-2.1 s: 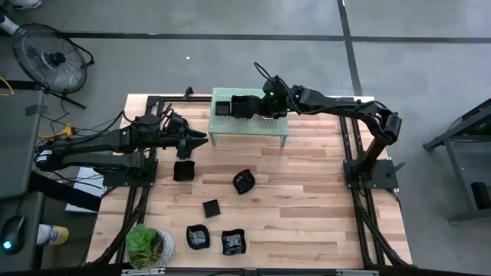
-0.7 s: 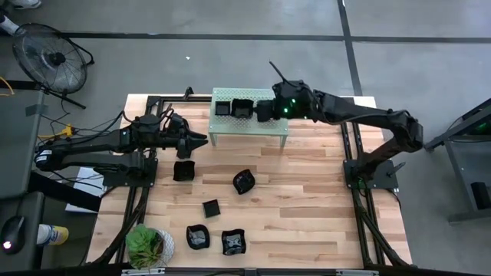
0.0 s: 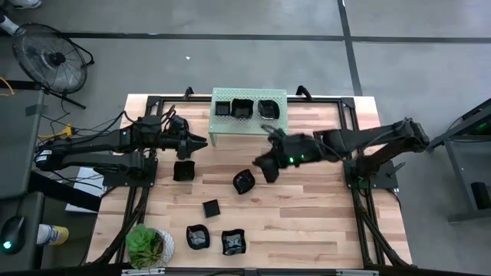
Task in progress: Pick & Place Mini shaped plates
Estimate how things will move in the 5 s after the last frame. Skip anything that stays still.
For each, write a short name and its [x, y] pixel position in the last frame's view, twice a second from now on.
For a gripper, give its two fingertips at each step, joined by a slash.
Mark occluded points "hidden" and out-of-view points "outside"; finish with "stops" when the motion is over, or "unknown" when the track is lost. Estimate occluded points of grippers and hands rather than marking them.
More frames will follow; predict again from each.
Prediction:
robot's right gripper: [253, 162]/[256, 159] [266, 199]/[267, 195] [265, 196]/[267, 195] [247, 193]/[250, 193] [247, 188]/[251, 189] [251, 183]/[255, 184] [250, 182]/[254, 184] [251, 180]/[254, 181] [252, 180]/[252, 180] stops

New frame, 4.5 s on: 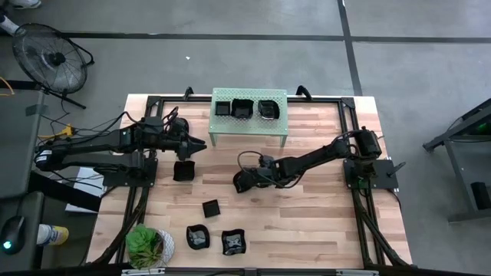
black rounded mini plate: [244, 181] [241, 177] [238, 174] [245, 159] [253, 139] [262, 119] [269, 105] [271, 102] [271, 102] [272, 101] [274, 94]
robot's right gripper: [252, 181]/[252, 181] [249, 178]/[249, 178] [248, 174]/[248, 174] [254, 157]/[254, 157] [263, 137]/[263, 137] [267, 117]/[267, 117] [280, 103]/[280, 103] [278, 101]/[278, 101] [277, 98]/[277, 98] [279, 101]/[279, 101] [279, 78]/[279, 78]

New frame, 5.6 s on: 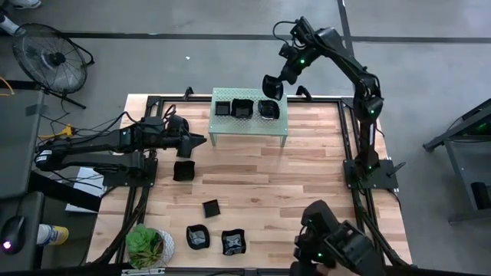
black rounded mini plate: [272, 87] [273, 95] [272, 104] [271, 109] stops
robot's left gripper: [204, 137]/[207, 139] [204, 136]/[206, 139] [204, 136]/[206, 139] [204, 136]/[206, 139] [204, 136]/[206, 139] [204, 136]/[206, 139] [204, 136]/[206, 139] [204, 137]/[207, 140] [205, 139]/[207, 142] [205, 147]/[207, 150] [205, 162]/[206, 166]
robot's right gripper: [277, 80]/[277, 80] [277, 85]/[277, 85] [273, 93]/[273, 93] [273, 99]/[273, 99] [272, 98]/[272, 98] [272, 100]/[272, 99] [273, 101]/[273, 100] [274, 102]/[274, 97] [276, 100]/[277, 94] [283, 116]/[285, 109] [294, 144]/[296, 138]

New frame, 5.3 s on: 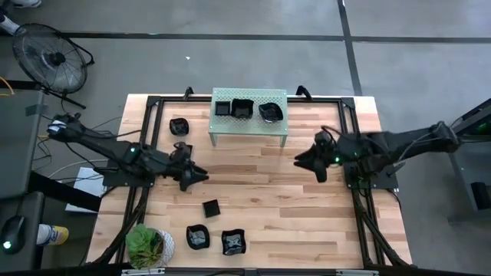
robot's left gripper: [208, 172]/[209, 177] [223, 180]/[225, 184] [233, 180]/[236, 184] [237, 182]/[241, 187] [229, 198]/[234, 203] [230, 217]/[236, 222] [227, 227]/[230, 235] [228, 229]/[229, 238] [228, 229]/[229, 238] [228, 231]/[229, 235] [228, 234]/[228, 234]
robot's right gripper: [294, 163]/[294, 158] [303, 164]/[302, 159] [318, 159]/[317, 154] [311, 161]/[309, 155] stops

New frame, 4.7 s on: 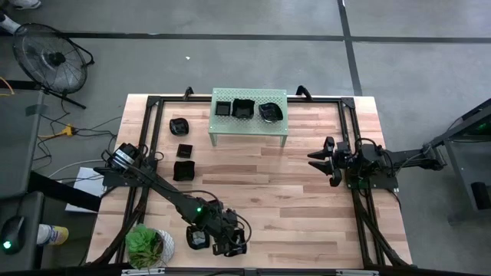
black wavy square mini plate: [235, 242] [236, 242] [252, 234] [277, 203] [267, 170] [254, 139] [248, 118] [247, 111] [247, 103] [245, 103] [243, 106]
robot's left gripper: [228, 232]/[229, 234] [228, 234]/[228, 234] [241, 228]/[241, 228] [265, 199]/[265, 199] [257, 172]/[257, 172] [234, 127]/[234, 127] [235, 111]/[235, 111] [238, 101]/[238, 101] [238, 102]/[238, 102] [235, 104]/[235, 104] [232, 106]/[232, 106]

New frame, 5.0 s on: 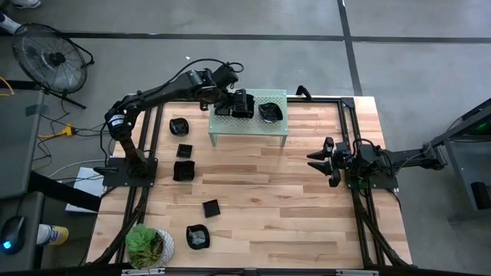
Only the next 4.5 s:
robot's left gripper: [232, 106]/[232, 106] [236, 108]/[236, 108] [234, 109]/[237, 109] [237, 107]/[242, 107] [233, 107]/[238, 108] [209, 144]/[215, 147] [210, 172]/[215, 175] [205, 197]/[209, 200] [196, 219]/[196, 225] [195, 221]/[194, 227]

